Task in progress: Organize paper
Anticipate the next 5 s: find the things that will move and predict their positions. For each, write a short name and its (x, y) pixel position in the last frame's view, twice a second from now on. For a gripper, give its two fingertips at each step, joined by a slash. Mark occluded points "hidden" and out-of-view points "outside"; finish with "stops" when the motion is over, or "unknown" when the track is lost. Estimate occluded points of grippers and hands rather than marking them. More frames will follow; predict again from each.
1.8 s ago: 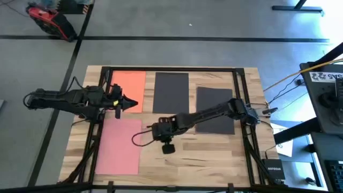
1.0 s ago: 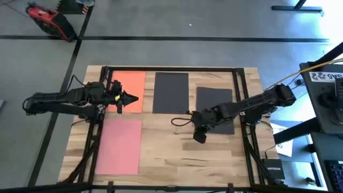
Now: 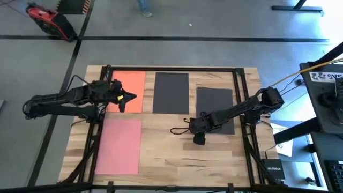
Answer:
black paper sheet: (215, 110) (216, 109) (215, 111) (215, 112) (214, 112) (214, 112) (215, 112) (211, 113) (205, 112) (196, 104) (189, 98)
right gripper: (204, 129)/(203, 113) (205, 128)/(204, 113) (204, 128)/(203, 114) (203, 129)/(203, 114) (203, 129)/(203, 115) (203, 129)/(204, 115) (203, 128)/(206, 116) (199, 127)/(204, 115) (193, 119)/(201, 107) (185, 104)/(192, 91) (177, 96)/(185, 84)

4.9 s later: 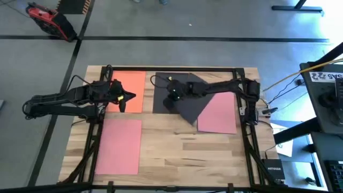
black paper sheet: (191, 99) (182, 96) (175, 93) (174, 93) (173, 93) (172, 93) stops
right gripper: (178, 96)/(187, 85) (172, 95)/(179, 82) (167, 95)/(173, 80) (166, 95)/(172, 80) (165, 95)/(171, 80) (164, 94)/(170, 80) (163, 94)/(169, 80) (170, 96)/(176, 80) (177, 104)/(179, 86) (194, 114)/(198, 97) (206, 135)/(209, 119)

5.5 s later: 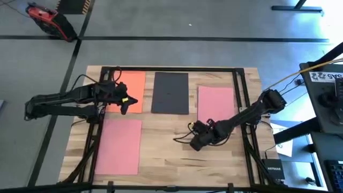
pink paper sheet: (217, 110) (217, 110) (217, 110) (217, 110) (217, 110) (217, 110) (215, 111) (215, 111) (206, 119) (184, 129) (159, 136)
left gripper: (138, 101)/(138, 100) (138, 102)/(138, 100) (139, 102)/(138, 100) (138, 103)/(138, 101) (137, 105)/(136, 103) (136, 106)/(135, 105) (136, 106)/(135, 104) (136, 106)/(135, 104) (136, 106)/(135, 104) (135, 98)/(135, 97) (133, 95)/(133, 94)
right gripper: (205, 133)/(211, 120) (203, 133)/(208, 120) (201, 132)/(206, 120) (201, 131)/(205, 120) (201, 130)/(205, 119) (202, 129)/(204, 118) (200, 128)/(203, 120) (199, 129)/(201, 122) (190, 136)/(192, 131) (166, 143)/(168, 140) (143, 147)/(144, 146)

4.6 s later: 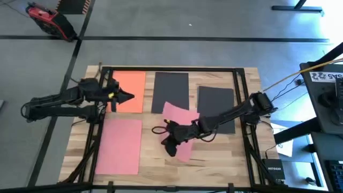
pink paper sheet: (180, 131) (154, 137) (138, 141) (142, 143) (145, 144) (145, 144) (143, 144) (139, 143) (134, 142) (131, 144) (127, 148)
left gripper: (135, 96)/(135, 95) (133, 95)/(133, 94) (131, 94)/(131, 93) (132, 94)/(131, 93) (132, 96)/(131, 94) (131, 99)/(131, 98) (131, 101)/(131, 100) stops
right gripper: (161, 144)/(162, 142) (139, 148)/(139, 146) (124, 153)/(125, 151) (128, 156)/(128, 152) (143, 150)/(143, 140) (164, 140)/(164, 123) (166, 140)/(166, 124) (162, 136)/(163, 120) (158, 133)/(160, 116) (155, 131)/(157, 115) (159, 131)/(160, 114)

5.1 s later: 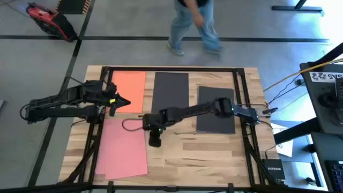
pink paper sheet: (126, 149) (126, 149) (121, 149) (121, 148) (121, 148) (121, 148) (121, 148) (121, 148) (118, 147) (118, 145) (119, 143)
left gripper: (131, 103)/(131, 102) (131, 103)/(131, 102) (130, 104)/(130, 103) (130, 109)/(130, 108) (132, 126)/(132, 124) (137, 148)/(138, 147) (141, 157)/(143, 155) (138, 163)/(140, 161) (135, 162)/(138, 159) (136, 159)/(139, 156) (142, 154)/(145, 142)
right gripper: (160, 131)/(161, 114) (154, 150)/(155, 135) (148, 150)/(150, 135) (152, 147)/(153, 131) (166, 135)/(166, 117) (178, 126)/(181, 108) (180, 121)/(183, 102) (181, 121)/(184, 102) (181, 121)/(184, 102) (181, 121)/(184, 102) (185, 121)/(187, 102)

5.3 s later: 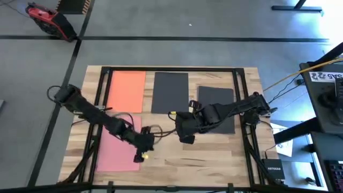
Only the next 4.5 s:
black paper sheet: (216, 110) (216, 110) (216, 110) (216, 110) (216, 109) (217, 109) (217, 109) (217, 112) (210, 116) (198, 107)
left gripper: (148, 150)/(150, 130) (150, 130)/(150, 120) (152, 114)/(151, 112) (152, 110)/(152, 108) stops
right gripper: (191, 121)/(193, 102) (204, 125)/(206, 108) (214, 129)/(216, 113) (208, 130)/(210, 115) (208, 129)/(210, 114) (207, 128)/(209, 115) (207, 127)/(210, 114) (207, 128)/(210, 115) (201, 129)/(205, 117) (190, 112)/(195, 100)

